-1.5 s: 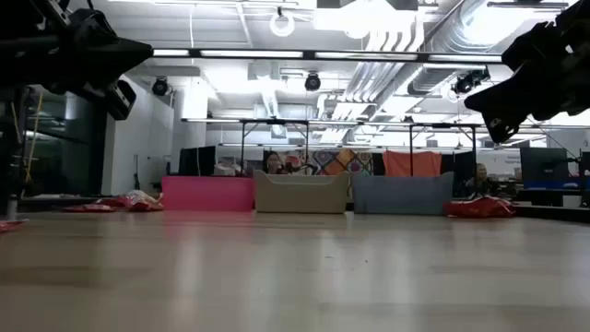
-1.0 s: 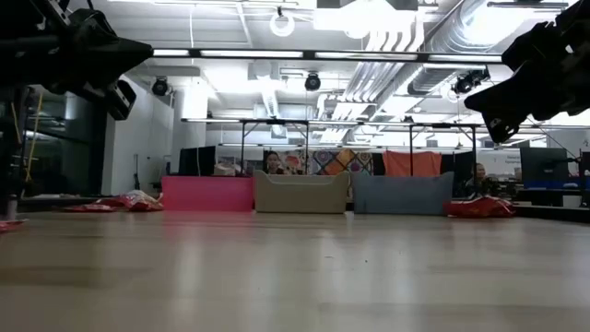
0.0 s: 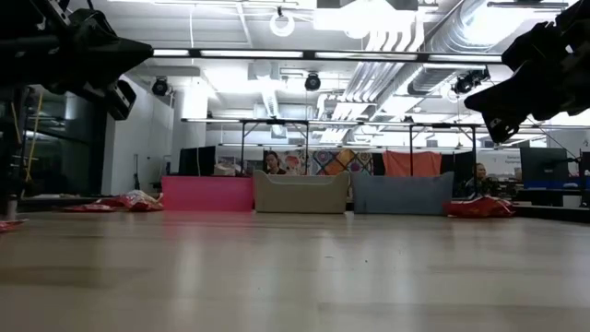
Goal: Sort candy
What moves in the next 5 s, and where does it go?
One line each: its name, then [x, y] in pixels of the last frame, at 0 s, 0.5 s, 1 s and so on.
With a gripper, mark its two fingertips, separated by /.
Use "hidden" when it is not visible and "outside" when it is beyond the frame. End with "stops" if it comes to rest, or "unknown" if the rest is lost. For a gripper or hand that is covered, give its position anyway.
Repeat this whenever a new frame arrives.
robot's left gripper: [153, 54]/[153, 54] [153, 54]/[153, 54] [153, 54]/[153, 54] [153, 54]/[153, 54] [153, 54]/[153, 54] [153, 54]/[153, 54] [153, 54]/[153, 54] [153, 54]/[153, 54] [153, 54]/[153, 54] [159, 59]/[158, 59] [193, 33]/[191, 24]
robot's right gripper: [466, 106]/[466, 106] [466, 106]/[466, 106] [466, 106]/[466, 106] [466, 106]/[466, 106] [466, 106]/[466, 106] [466, 106]/[466, 106] [456, 51]/[456, 51] [449, 50]/[449, 50] [450, 40]/[450, 40] [389, 12]/[389, 12] [393, 60]/[395, 65]

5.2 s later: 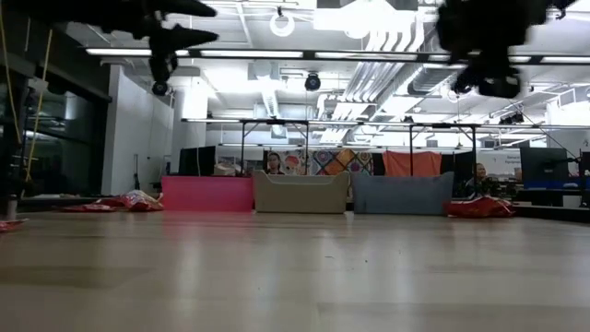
yellow candy packet: hidden hidden hidden hidden [321, 108] [308, 167] hidden hidden hidden hidden hidden
robot's left gripper: [220, 39]/[219, 19] [242, 41]/[242, 10] [241, 40]/[242, 9] outside outside outside [221, 40]/[226, 16] [142, 145]/[159, 145] [162, 164]/[176, 160] [136, 167]/[140, 171] [133, 188]/[136, 193]
robot's right gripper: [454, 68]/[459, 89] outside outside [518, 130]/[518, 130] [321, 98]/[321, 98] [301, 146]/[307, 147] [297, 109]/[312, 114] [367, 82]/[380, 88] [385, 80]/[396, 92] [372, 64]/[383, 79] [369, 65]/[381, 81]

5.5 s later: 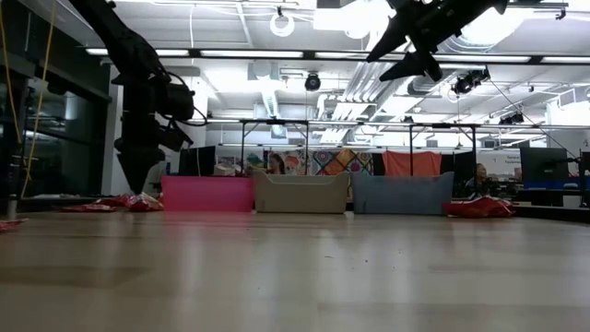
yellow candy packet: [143, 199] [147, 199] [149, 182] [157, 111] [243, 22] [270, 6] hidden hidden hidden hidden hidden
robot's left gripper: [134, 189]/[137, 193] [121, 208]/[123, 213] [130, 186]/[130, 187] [148, 116]/[148, 116] [244, 29]/[244, 29] [268, 4]/[268, 4] [303, 105]/[303, 105] [283, 164]/[289, 161] [273, 83]/[279, 68] [246, 44]/[246, 19] [244, 43]/[245, 19]
robot's right gripper: [367, 63]/[380, 80] [368, 63]/[380, 80] [368, 63]/[380, 80] [368, 63]/[380, 80] [355, 29]/[362, 51] outside/[349, 9] outside/[350, 12] outside/[353, 19] outside/[353, 20] [350, 4]/[353, 28] outside/[391, 14]

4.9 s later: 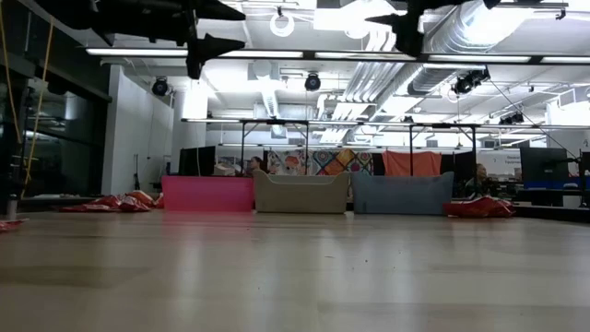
yellow candy packet: hidden hidden hidden hidden [475, 32] [350, 21] [295, 31] [302, 97] hidden hidden hidden
robot's left gripper: [244, 44]/[245, 20] [245, 43]/[245, 20] [244, 43]/[245, 19] [247, 32]/[246, 1] outside [247, 8]/outside [248, 10]/outside [247, 18]/outside [247, 20]/outside [247, 27]/[246, 6] [246, 43]/[246, 22]
robot's right gripper: outside/[365, 19] outside outside outside [508, 42]/[507, 43] outside [291, 16]/[291, 16] [310, 96]/[311, 96] [300, 159]/[306, 160] [300, 113]/[313, 121] [335, 46]/[342, 71]

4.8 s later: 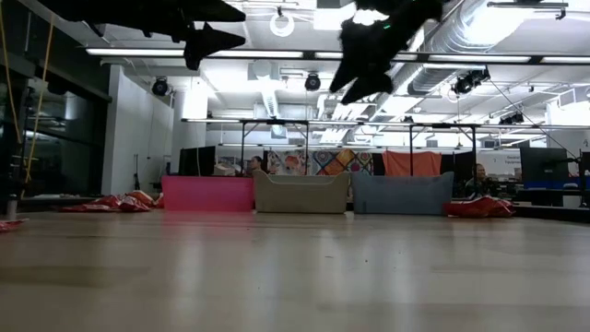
yellow candy packet: hidden hidden hidden hidden hidden hidden hidden hidden [93, 21] [219, 17] [276, 42]
robot's left gripper: [245, 41]/[245, 20] [245, 45]/[246, 24] [148, 67]/[142, 36] outside outside outside outside outside [184, 28]/[184, 28] [253, 27]/[253, 27] [261, 22]/[261, 22]
robot's right gripper: [331, 90]/[342, 103] [332, 17]/[334, 44] [332, 30]/[336, 54] [334, 48]/[340, 70] [335, 50]/[341, 72] [336, 54]/[342, 75] [337, 57]/[343, 78] [337, 57]/[344, 79] [329, 13]/[333, 39] outside/[330, 22] outside/[330, 18]

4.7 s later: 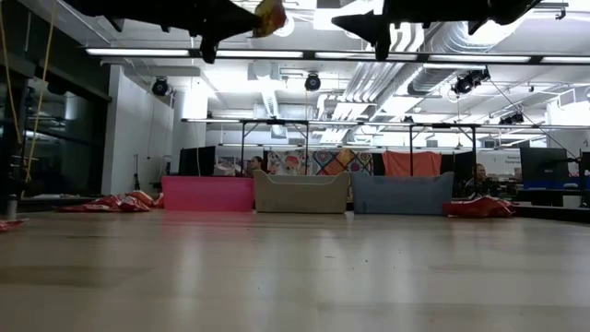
yellow candy packet: [269, 16] [280, 59] [291, 103] hidden hidden hidden hidden hidden hidden hidden hidden
robot's left gripper: [261, 24]/[261, 24] [261, 23]/[261, 23] [281, 85]/[281, 85] [288, 142]/[292, 143] [283, 86]/[289, 73] [246, 23]/[246, 2] [242, 25]/[242, 6] [243, 39]/[244, 21] stops
robot's right gripper: outside/[330, 21] outside/[330, 18] outside/[332, 3] outside/[333, 6] outside/[336, 11] outside/[333, 13] outside/[330, 17] outside outside stops

